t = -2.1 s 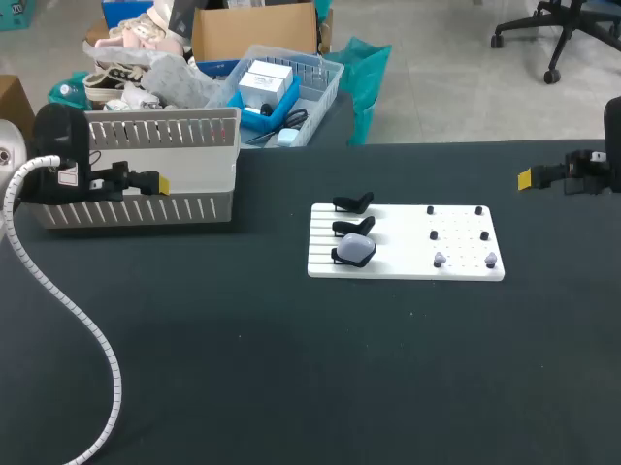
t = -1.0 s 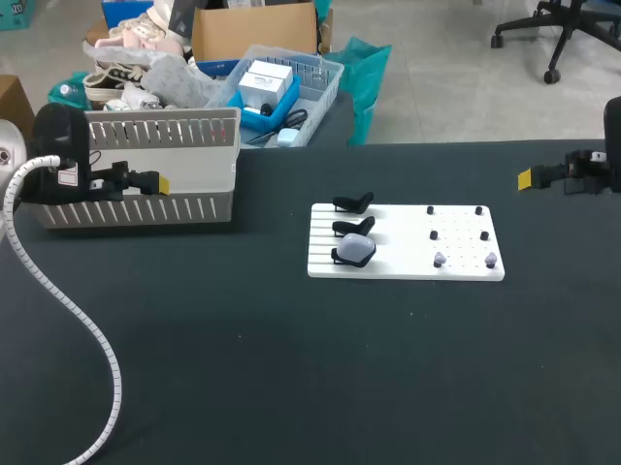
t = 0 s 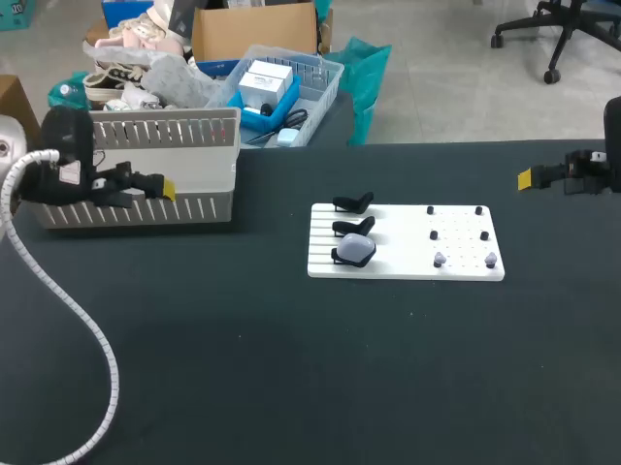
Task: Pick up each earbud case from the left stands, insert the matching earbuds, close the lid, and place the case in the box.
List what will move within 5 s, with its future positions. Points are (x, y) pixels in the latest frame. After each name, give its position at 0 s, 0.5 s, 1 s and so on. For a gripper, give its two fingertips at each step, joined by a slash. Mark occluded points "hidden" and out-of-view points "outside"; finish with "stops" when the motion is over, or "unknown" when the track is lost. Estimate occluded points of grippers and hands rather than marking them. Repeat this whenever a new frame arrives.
robot's left gripper: (131, 203)/(173, 195) (144, 168)/(173, 174) (188, 166)/(199, 198) (248, 179)/(249, 215) (284, 195)/(279, 236) (297, 217)/(293, 245) (316, 235)/(314, 258) (327, 235)/(326, 257) (334, 238)/(333, 258) (345, 236)/(345, 256) (348, 239)/(348, 256)

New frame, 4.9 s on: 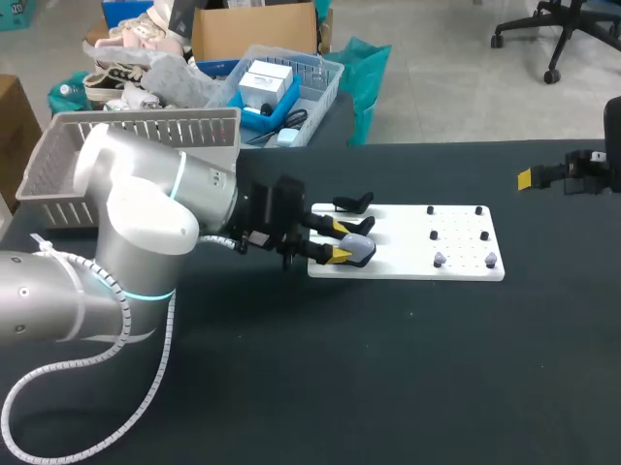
lavender earbud case: (356, 248) (356, 245) (354, 238) (341, 213) (347, 209) (353, 211) (358, 213) (360, 214) (338, 219) (340, 222) (353, 222)
robot's left gripper: (348, 238)/(348, 257) (348, 241)/(348, 255) (346, 235)/(346, 247) (333, 212)/(333, 223) (339, 206)/(339, 219) (347, 209)/(347, 223) (352, 211)/(354, 225) (352, 211)/(354, 225) (339, 216)/(341, 230) (326, 218)/(326, 233) (349, 219)/(350, 233)
robot's right gripper: (523, 184)/(565, 188) (523, 184)/(565, 188) (523, 184)/(565, 188) (523, 184)/(565, 188) (523, 184)/(565, 188) (523, 184)/(565, 188) (523, 184)/(565, 188) (523, 184)/(565, 188) (523, 184)/(565, 188) (516, 203)/(558, 203) (491, 225)/(534, 220)

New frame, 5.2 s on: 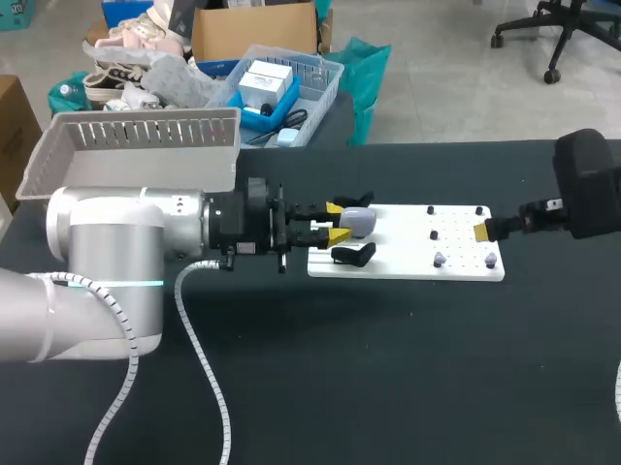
robot's right gripper: (480, 235)/(524, 227) (446, 240)/(491, 230) (420, 247)/(467, 238) (390, 252)/(436, 241) (378, 245)/(422, 236) (375, 239)/(419, 231) (376, 236)/(420, 229) (375, 233)/(419, 226) (376, 219)/(420, 212) (420, 202)/(465, 196) (461, 231)/(509, 223)

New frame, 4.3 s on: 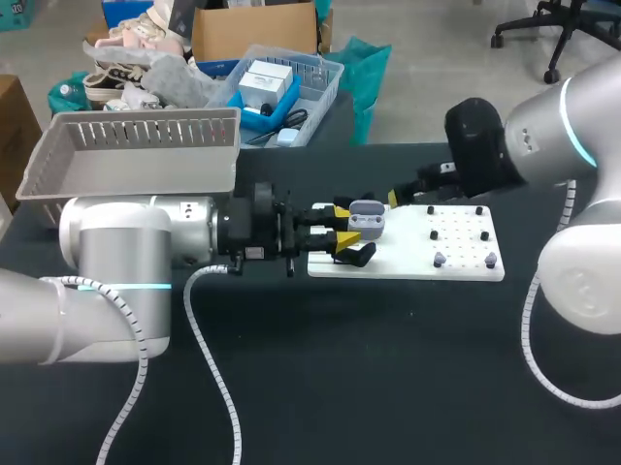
robot's right gripper: (390, 203)/(434, 196) (451, 220)/(499, 213) (468, 243)/(516, 231) (485, 254)/(511, 246) (483, 264)/(508, 253) (482, 266)/(507, 254) (484, 266)/(507, 254) (486, 266)/(505, 256) (489, 265)/(504, 257) stops

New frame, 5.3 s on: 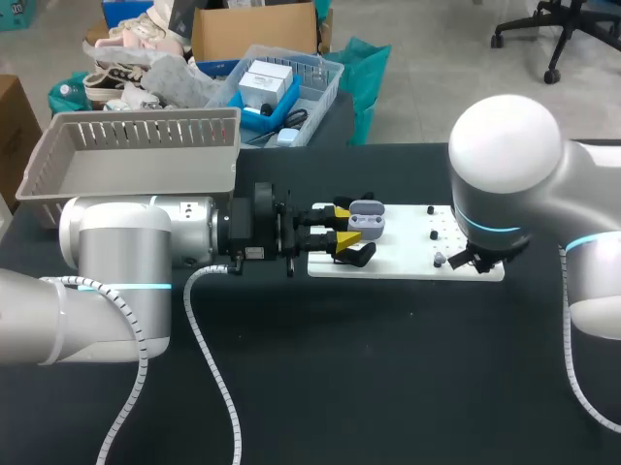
robot's right gripper: (490, 265)/(505, 257) (491, 265)/(507, 257) (492, 264)/(506, 257) (493, 264)/(506, 258) (495, 263)/(503, 258) (495, 228)/(503, 224) (468, 214)/(477, 209) (432, 202)/(441, 197) (434, 204)/(443, 199) (423, 210)/(434, 207) (397, 207)/(407, 204)

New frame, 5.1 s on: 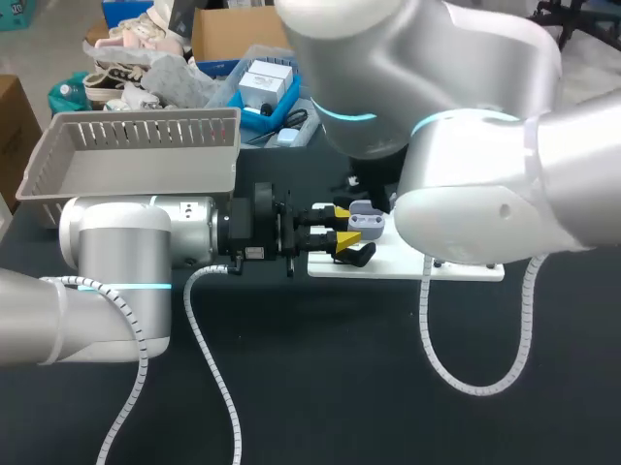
robot's right gripper: (394, 207)/(404, 204) (391, 206)/(401, 203) (402, 202)/(412, 200) (396, 207)/(406, 205) (377, 211)/(387, 208) (381, 212)/(391, 210) (379, 213)/(388, 210) (379, 217)/(388, 214) (379, 219)/(389, 216) (373, 221)/(390, 216) (367, 220)/(388, 214)

